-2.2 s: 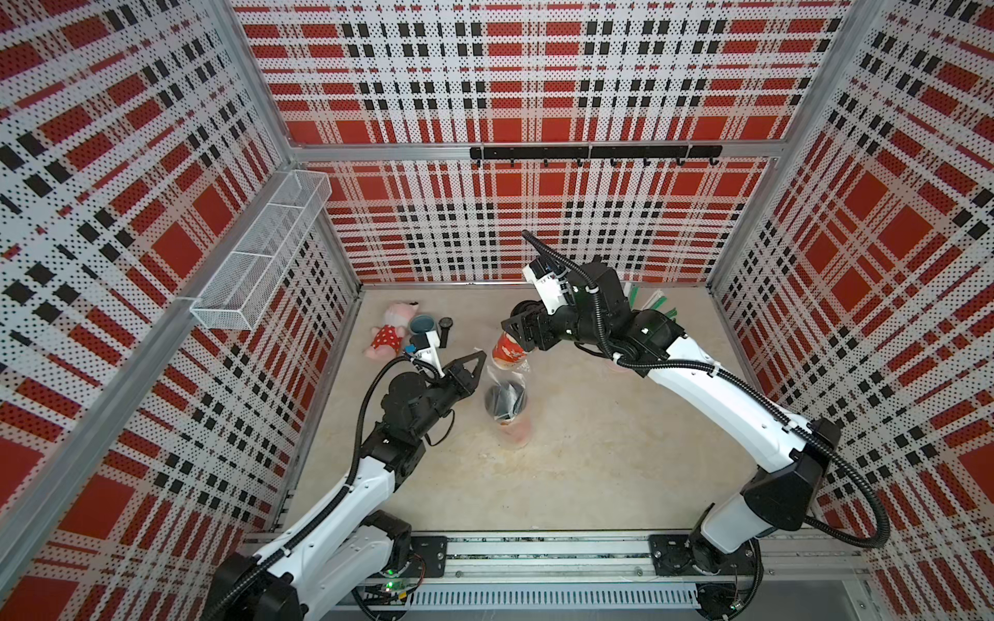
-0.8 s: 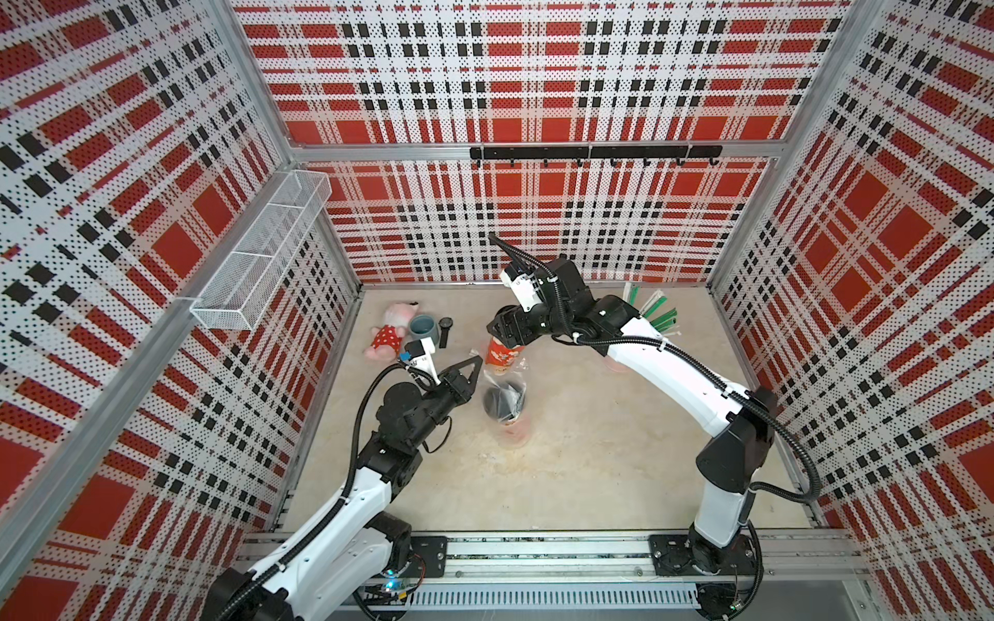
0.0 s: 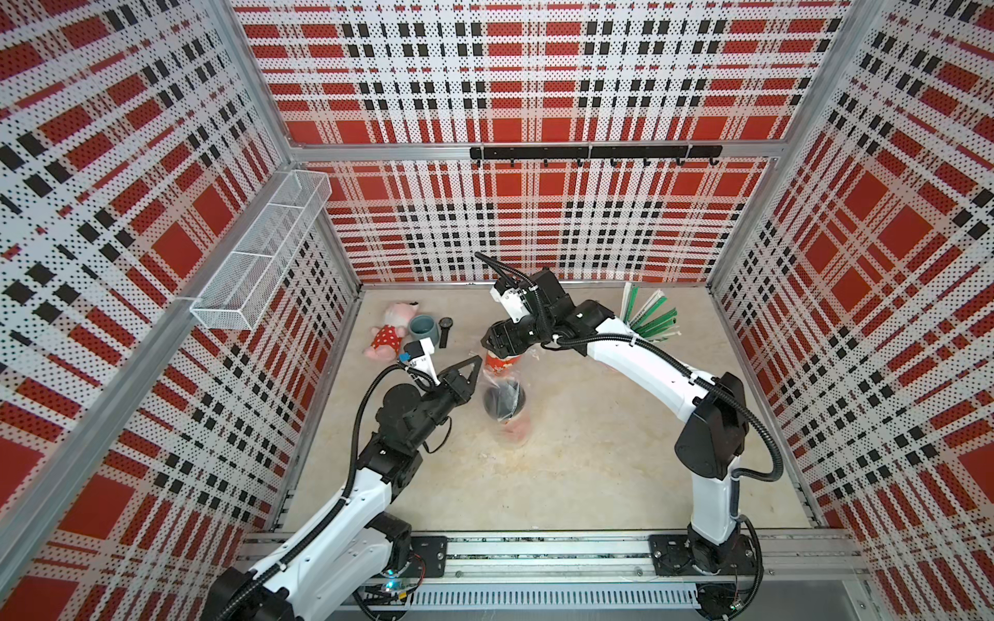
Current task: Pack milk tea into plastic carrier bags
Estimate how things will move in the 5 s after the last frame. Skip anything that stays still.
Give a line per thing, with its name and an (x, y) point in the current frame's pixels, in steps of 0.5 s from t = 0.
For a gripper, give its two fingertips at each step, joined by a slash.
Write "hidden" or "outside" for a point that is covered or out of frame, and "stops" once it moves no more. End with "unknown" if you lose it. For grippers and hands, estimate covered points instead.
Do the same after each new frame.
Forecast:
red milk tea cup with dark lid: (508, 410) (508, 408) (508, 407) (509, 406) (510, 404) (510, 401) (505, 402) (498, 404) (496, 402) (493, 398) (489, 394)
red milk tea cup with dark lid: (502, 352) (499, 357) (496, 361) (494, 364) (489, 371) (480, 383) (474, 384) (477, 374) (484, 367) (489, 362) (494, 358)
clear plastic carrier bag: (506, 396) (506, 394) (505, 394) (503, 394) (500, 396) (496, 397) (492, 394) (488, 390) (490, 388) stops
robot's left gripper: (478, 359)/(480, 358) (478, 359)/(479, 358) (477, 358)/(478, 358) (475, 359)/(476, 359) (473, 358)/(473, 358) (473, 359)/(473, 359) (475, 356)/(476, 356) (482, 343)/(483, 343) (484, 342)/(484, 342) (488, 337)/(488, 337) (490, 335)/(491, 335)
robot's right gripper: (483, 343)/(508, 329) (480, 348)/(507, 333) (479, 349)/(506, 334) (480, 347)/(508, 332) (486, 346)/(515, 333) (513, 352)/(541, 348) (498, 355)/(520, 352) (504, 358)/(514, 356) (515, 355)/(516, 355) (525, 356)/(545, 358) (519, 369)/(537, 377)

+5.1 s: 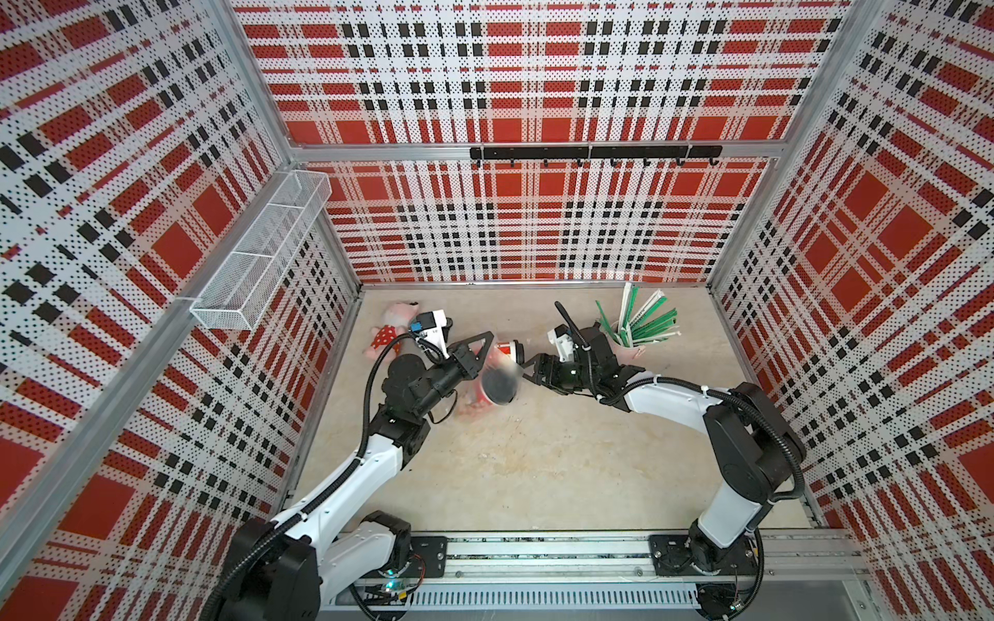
red milk tea cup with dark lid: (488, 393) (488, 391) (501, 389) (517, 387) (526, 388) (528, 381) (529, 385) (528, 389) (519, 398) (523, 394) (525, 387)
red milk tea cup with dark lid: (495, 357) (497, 357) (505, 351) (514, 345) (524, 342) (533, 336) (538, 338) (542, 343) (543, 355) (543, 350) (545, 346)
clear plastic carrier bag: (489, 380) (489, 380) (499, 376) (511, 369) (522, 372) (528, 368) (530, 371) (530, 375) (525, 382) (527, 378) (530, 373)
robot's left gripper: (490, 335)/(491, 334) (490, 333)/(491, 333) (489, 331)/(489, 331) (492, 331)/(493, 331) (498, 329)/(498, 329) (508, 314)/(508, 313) (516, 313)/(516, 313) (519, 313)/(519, 313) (517, 324)/(517, 324) (532, 326)/(533, 326) (530, 322)/(531, 322)
robot's right gripper: (517, 371)/(534, 379) (511, 371)/(524, 379) (520, 374)/(521, 375) (534, 347)/(535, 347) (536, 340)/(537, 340) (534, 333)/(535, 333) (530, 319)/(531, 319) (530, 360)/(531, 359) (528, 349)/(529, 348) (527, 344)/(528, 344) (534, 356)/(535, 355)

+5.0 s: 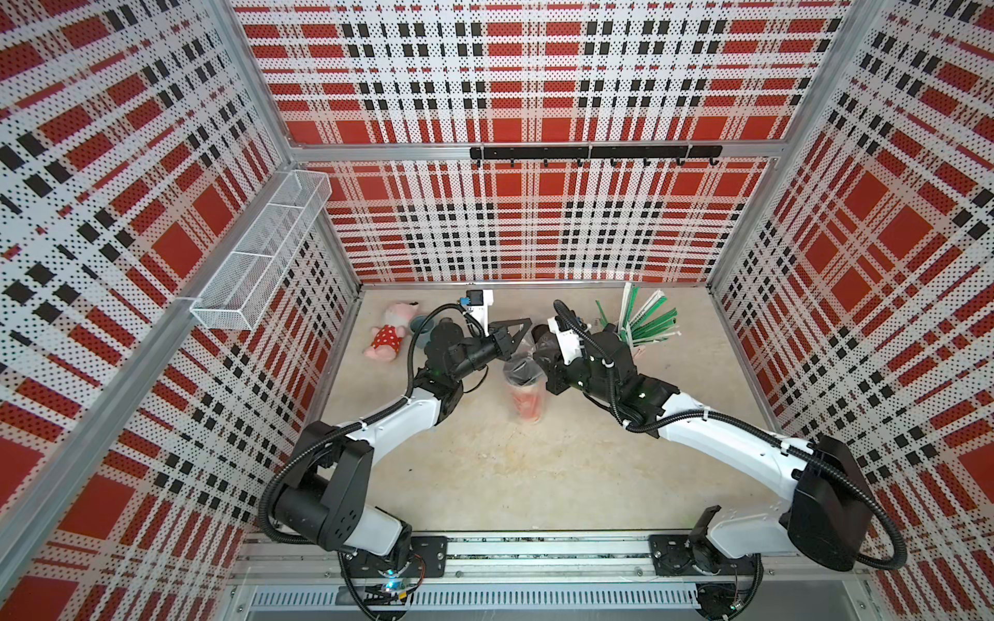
red milk tea cup with dark lid: (545, 346) (544, 353) (541, 360) (537, 365) (537, 368) (537, 367) (537, 365) (537, 365) (537, 365) hidden hidden
robot's left gripper: (530, 322)/(531, 322) (531, 326)/(532, 327) (532, 327)/(532, 327) (522, 341)/(523, 341) (511, 333)/(519, 332) (492, 340)/(510, 337) (494, 372)/(527, 375) (487, 372)/(524, 377) (493, 386)/(529, 398) (495, 380)/(531, 394) (502, 369)/(538, 385)

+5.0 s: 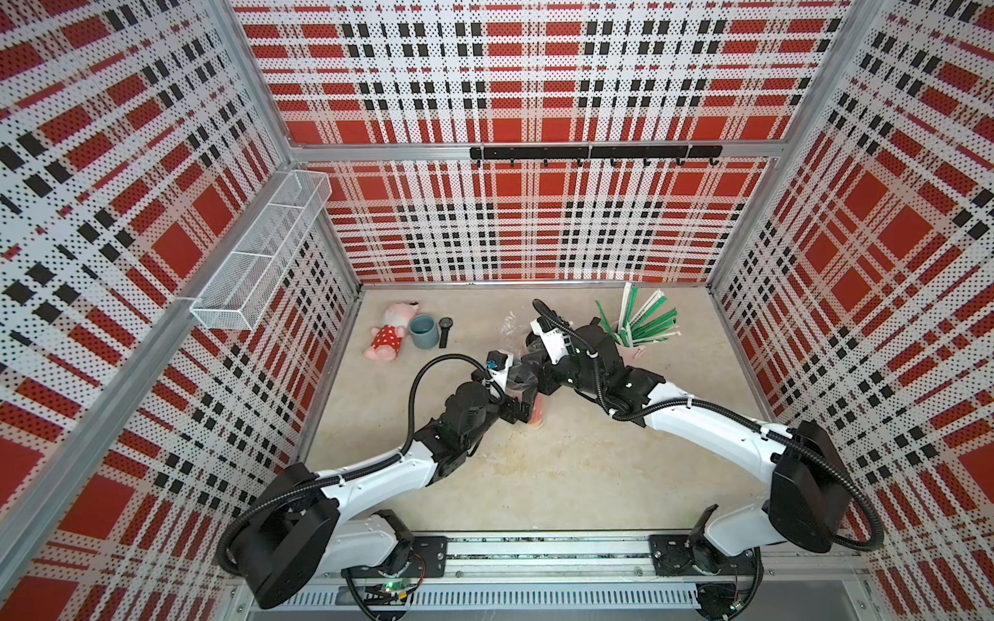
robot's left gripper: (503, 368)/(539, 384) (509, 369)/(542, 388) (507, 372)/(535, 389) (508, 371)/(539, 392) (506, 363)/(532, 380) (523, 356)/(531, 362) (518, 353)/(519, 353) (508, 350)/(509, 350) stops
robot's right gripper: (522, 361)/(523, 360) (524, 363)/(525, 362) (520, 354)/(521, 353) (517, 357)/(525, 353) (522, 356)/(528, 353) (521, 349)/(525, 347) (523, 336)/(531, 332) (568, 375)/(592, 348) (560, 380)/(578, 353) (554, 364)/(565, 348) (550, 373)/(562, 348)

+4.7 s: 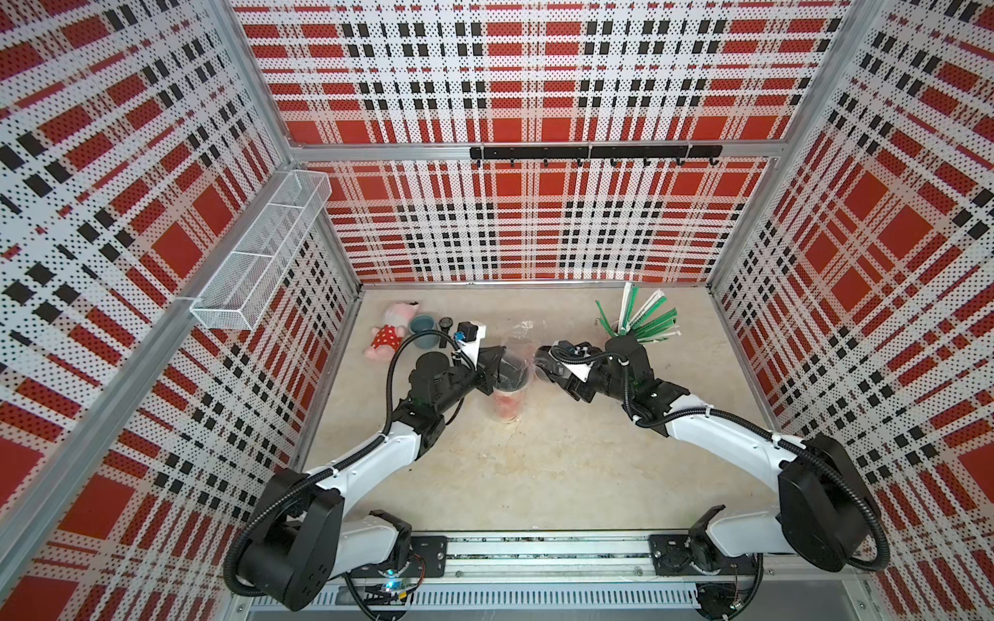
red milk tea cup with dark lid: (548, 363) (548, 363) (547, 362) (549, 384) stops
robot's left gripper: (504, 349)/(505, 349) (503, 348)/(504, 349) (503, 348)/(504, 349) (505, 345)/(505, 345) (506, 348)/(507, 348) (496, 344)/(507, 351) (483, 338)/(502, 347) (474, 333)/(501, 343) (463, 327)/(496, 336) (449, 321)/(484, 331) (478, 344)/(515, 357)
robot's right gripper: (551, 377)/(564, 352) (549, 367)/(558, 345) (555, 352)/(556, 351) (548, 344)/(548, 343) (549, 378)/(550, 374) (541, 386)/(547, 366) (564, 348)/(585, 324) (628, 334)/(648, 330) (625, 343)/(638, 340) (628, 332)/(638, 330) (634, 328)/(636, 327)

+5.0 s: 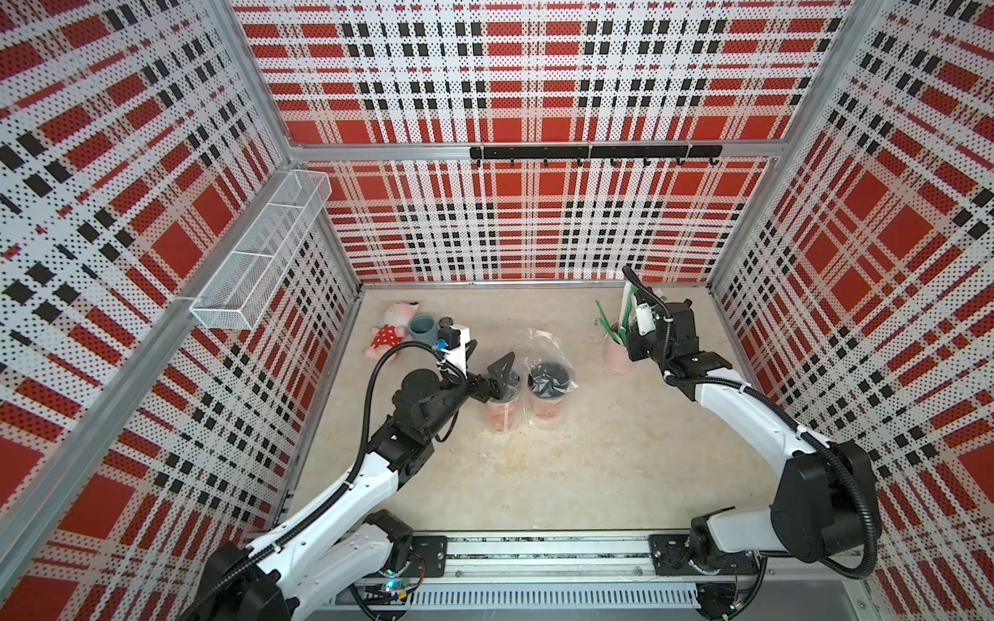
white wrapped straw: hidden hidden (640, 317) (638, 318) (640, 321) (620, 315) (600, 332) (589, 349) stops
robot's right gripper: (633, 328)/(636, 328) (632, 324)/(645, 321) (627, 326)/(641, 323) (633, 320)/(635, 319) (651, 299)/(652, 299) (647, 277)/(648, 277) (621, 310)/(622, 309) (610, 314)/(611, 314) (611, 308)/(612, 308) (603, 320)/(604, 319) (588, 324)/(589, 324)

